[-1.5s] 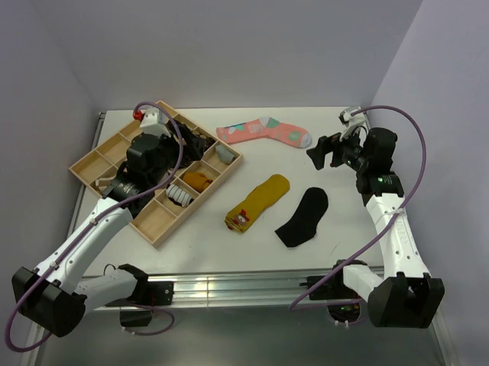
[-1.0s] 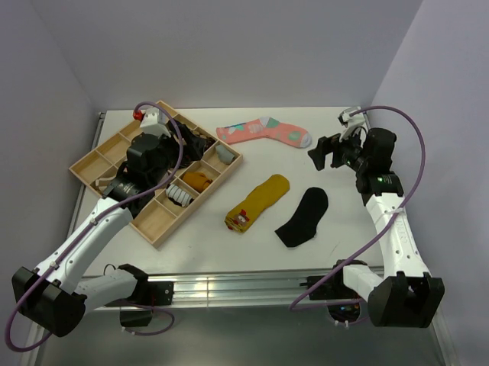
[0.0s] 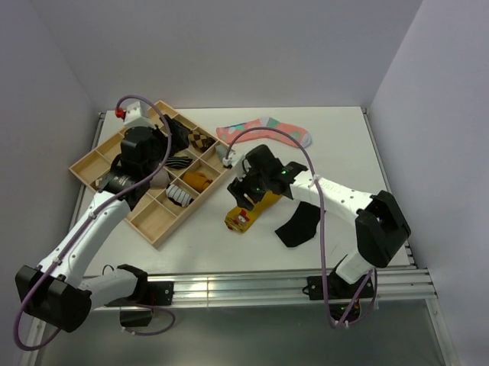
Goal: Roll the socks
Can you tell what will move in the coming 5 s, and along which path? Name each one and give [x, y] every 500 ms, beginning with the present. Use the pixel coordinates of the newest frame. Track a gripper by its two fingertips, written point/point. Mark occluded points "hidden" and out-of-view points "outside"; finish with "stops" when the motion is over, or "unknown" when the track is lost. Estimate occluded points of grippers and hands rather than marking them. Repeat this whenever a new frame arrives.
mustard yellow socks: [257, 203] [257, 203] [258, 204] [258, 204] [262, 202] [265, 204] [267, 204] [267, 203] stops
robot's left gripper: [162, 139]/[185, 130] [134, 127]/[153, 112] [134, 127]/[153, 113] [140, 131]/[158, 118] [172, 152]/[181, 147] [214, 182]/[219, 183] [238, 204]/[247, 210] [249, 210]/[256, 218] [250, 216]/[256, 224] [254, 217]/[256, 218] [254, 218]/[258, 221]
robot's right gripper: [238, 205]/[248, 191] [231, 231]/[238, 216] [231, 238]/[237, 223] [234, 231]/[236, 227] [249, 227]/[249, 225] [255, 233]/[256, 232] [258, 231]/[258, 231] [260, 230]/[260, 230] stops

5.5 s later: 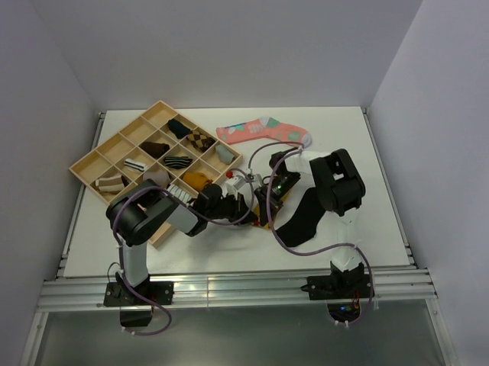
robot's left gripper: [257, 218]/[257, 218] [253, 216]/[253, 216] [253, 220]/[253, 220] [258, 223]/[258, 223] [257, 224]/[257, 224] [256, 225]/[256, 225] [255, 226]/[255, 226] [246, 223]/[249, 222] [235, 212]/[240, 211] [248, 211]/[255, 215] [261, 220]/[266, 226]
robot's right gripper: [261, 225]/[262, 224] [264, 216]/[267, 211] [271, 213]/[274, 206] [265, 232]/[265, 221] [263, 234]/[263, 223] [263, 238]/[262, 227] [261, 231]/[260, 230] [260, 233]/[260, 233] [264, 227]/[264, 227] [269, 226]/[269, 226] [270, 226]/[270, 226]

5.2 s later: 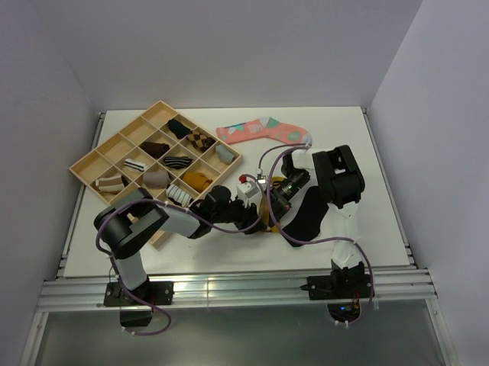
robot's left gripper: [261, 220]/[266, 227] [265, 224]/[265, 224] [257, 222]/[257, 222] [249, 230]/[249, 230] [260, 232]/[260, 232] [259, 234]/[259, 234] [258, 234]/[258, 234] [258, 234]/[259, 233] [252, 217]/[260, 214] [258, 192]/[269, 191] [264, 198]/[270, 198]
robot's right gripper: [270, 225]/[270, 225] [271, 225]/[271, 225] [272, 213]/[274, 209] [276, 212]/[278, 208] [280, 212]/[282, 206] [275, 236]/[275, 224] [271, 243]/[268, 230] [268, 236]/[268, 235] [272, 235]/[272, 234] stops

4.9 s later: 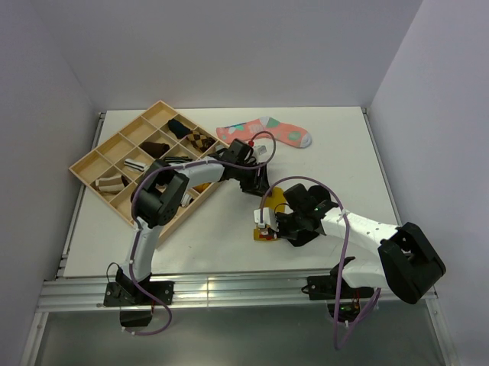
mustard yellow socks: [270, 213] [268, 213] [261, 209] [260, 208] [266, 210] [268, 211] [269, 211] stops
robot's left gripper: [262, 196]/[271, 195] [262, 200]/[262, 200] [246, 191]/[246, 191] [245, 193]/[245, 193] [236, 200]/[242, 199] [251, 208]/[257, 212] [263, 219]/[268, 224] [266, 224]/[271, 230] [267, 228]/[271, 233] [269, 229]/[271, 231] [274, 231]/[274, 231]
robot's right gripper: [273, 236]/[273, 235] [273, 236]/[273, 235] [270, 228]/[270, 228] [270, 228]/[270, 228] [273, 232]/[273, 232] [275, 233]/[275, 233] [275, 233]/[275, 233] [276, 232]/[276, 232] [277, 231]/[277, 231] [277, 230]/[278, 230] [280, 230]/[282, 227]

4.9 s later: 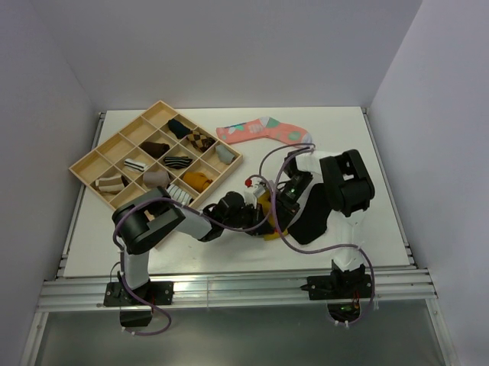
mustard yellow socks: [270, 214] [264, 220] [256, 221] [256, 222] [256, 223] [255, 222] [255, 225] [259, 227] [261, 228] stops
robot's left gripper: [274, 231]/[274, 231] [267, 237]/[267, 237] [257, 238]/[257, 238] [257, 240]/[257, 240] [257, 241]/[257, 241] [249, 230]/[255, 228] [233, 227]/[238, 225] [239, 228]/[246, 229] [255, 230]/[263, 235] [258, 237]/[266, 243] [262, 241]/[265, 244]
robot's right gripper: [280, 231]/[281, 229] [282, 217]/[284, 212] [285, 225]/[285, 216] [272, 245]/[269, 233] [265, 246]/[262, 238] [262, 243]/[261, 239] [266, 245]/[265, 242] [270, 243]/[269, 242] stops

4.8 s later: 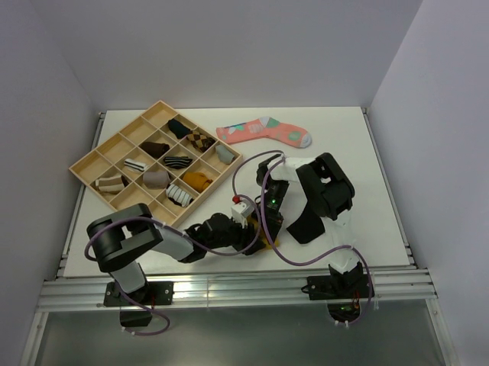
robot's left gripper: [259, 239]/[266, 245] [268, 244]/[268, 244] [264, 243]/[264, 243] [263, 245]/[263, 245] [262, 247]/[262, 247] [262, 247]/[262, 247] [252, 239]/[256, 237] [238, 234]/[244, 234] [252, 226]/[261, 231] [261, 236]/[268, 242] [262, 239]/[267, 243]
robot's right gripper: [270, 244]/[270, 243] [274, 246]/[275, 244] [277, 218]/[279, 212] [282, 239]/[281, 226] [275, 255]/[272, 241] [270, 248]/[269, 245] [267, 245]/[267, 242] [269, 242]/[268, 240] stops

